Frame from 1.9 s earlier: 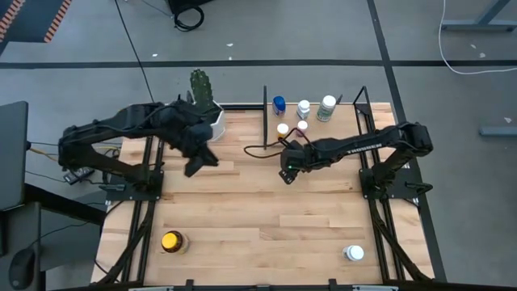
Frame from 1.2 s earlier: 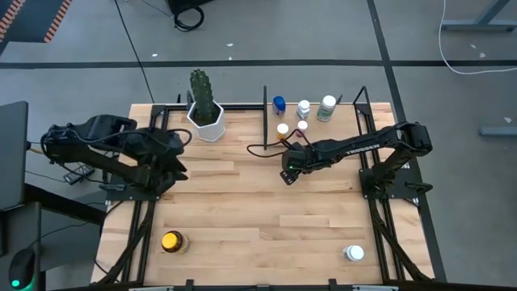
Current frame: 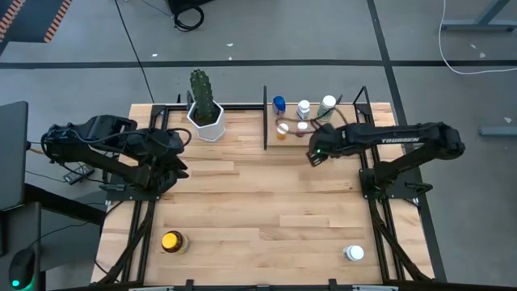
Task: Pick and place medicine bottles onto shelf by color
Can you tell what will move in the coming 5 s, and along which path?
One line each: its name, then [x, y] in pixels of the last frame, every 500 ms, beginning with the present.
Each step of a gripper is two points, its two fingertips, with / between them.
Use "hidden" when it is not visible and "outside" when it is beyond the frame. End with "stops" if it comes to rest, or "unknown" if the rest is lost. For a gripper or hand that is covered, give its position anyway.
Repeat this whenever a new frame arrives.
robot's left gripper: [187, 169]/[189, 176] [187, 168]/[189, 175] [187, 168]/[189, 175] [187, 168]/[189, 176] [187, 169]/[189, 177] [186, 173]/[188, 180] [202, 170]/[203, 173] [209, 154]/[209, 158] [208, 150]/[209, 154] [196, 159]/[199, 166] [183, 213]/[190, 223]
robot's right gripper: [319, 151]/[327, 147] [323, 130]/[332, 127] [320, 130]/[329, 127] [320, 130]/[331, 126] [324, 131]/[335, 127] [325, 134]/[336, 131] [328, 146]/[339, 141] [336, 137]/[347, 132] [341, 135]/[352, 130] [331, 126]/[341, 121] [322, 156]/[329, 147]

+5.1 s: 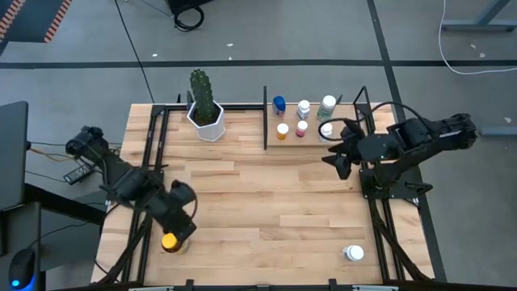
amber bottle with yellow cap: [174, 242] hidden hidden hidden hidden hidden hidden hidden hidden hidden [233, 219]
robot's left gripper: [182, 220]/[190, 229] [177, 238]/[189, 244] [170, 244]/[182, 253] [172, 243]/[184, 251] [161, 240]/[180, 249] [155, 241]/[178, 250] [162, 240]/[183, 248] [166, 236]/[187, 245] [165, 240]/[182, 247] [172, 240]/[184, 245] [213, 219]/[223, 225]
robot's right gripper: [322, 159]/[328, 150] [322, 163]/[329, 156] [323, 170]/[329, 164] [324, 171]/[329, 163] [324, 170]/[329, 162] [323, 170]/[329, 161] [323, 170]/[329, 161] [323, 170]/[329, 161] [323, 169]/[329, 160] [323, 169]/[329, 160] [330, 173]/[336, 165]

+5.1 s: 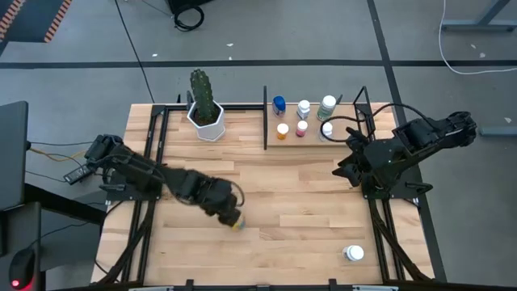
amber bottle with yellow cap: [233, 219] [256, 197] [286, 186] [295, 184] [291, 185] stops
robot's left gripper: [219, 213]/[229, 219] [242, 190]/[250, 196] [274, 176]/[283, 184] [284, 174]/[293, 182] [283, 175]/[292, 182] [281, 173]/[294, 183] [272, 160]/[285, 174] [257, 162]/[264, 181] [253, 155]/[257, 174] [270, 155]/[273, 174] [246, 160]/[251, 175]
robot's right gripper: [332, 173]/[338, 166] [343, 169]/[348, 161] [349, 170]/[352, 163] [359, 174]/[361, 166] [360, 175]/[361, 166] [362, 177]/[363, 168] [338, 188]/[337, 174] [310, 196]/[313, 178] [311, 188]/[316, 171] [315, 178]/[321, 162] [311, 181]/[317, 166]

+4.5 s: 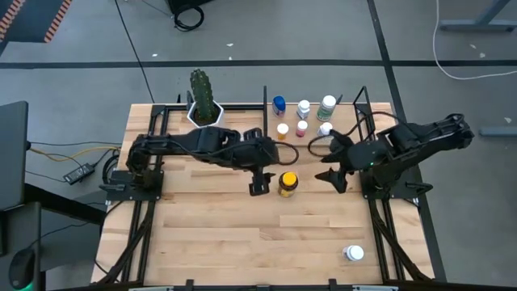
robot's left gripper: [270, 155]/[273, 174] [246, 160]/[251, 175] [225, 164]/[229, 174] [225, 167]/[229, 178] [224, 173]/[227, 184] stops
robot's right gripper: [315, 178]/[321, 162] [311, 181]/[317, 166] [290, 187]/[295, 170] [284, 184]/[290, 167] [285, 186]/[293, 171] [285, 186]/[294, 171] [286, 185]/[293, 174] [292, 186]/[298, 176] [315, 168]/[325, 159] [339, 144]/[351, 138] [344, 122]/[355, 114]

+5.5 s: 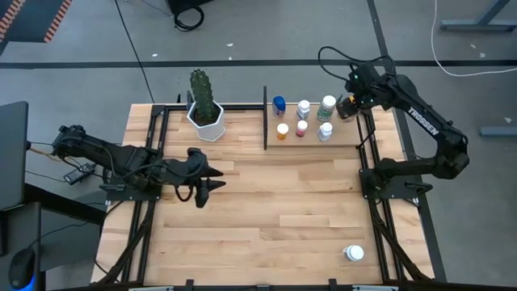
robot's right gripper: [347, 107]/[358, 102] [345, 110]/[355, 103] [342, 107]/[354, 103] [342, 101]/[355, 99] [342, 96]/[355, 98] [343, 100]/[356, 101] [342, 109]/[352, 102] stops

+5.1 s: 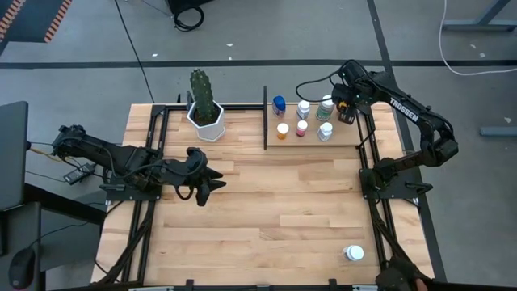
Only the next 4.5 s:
robot's right gripper: [344, 110]/[348, 99] [344, 110]/[349, 97] [347, 105]/[352, 92] [348, 104]/[353, 90] [349, 101]/[354, 87] [335, 101]/[346, 89] [325, 103]/[337, 97] stops

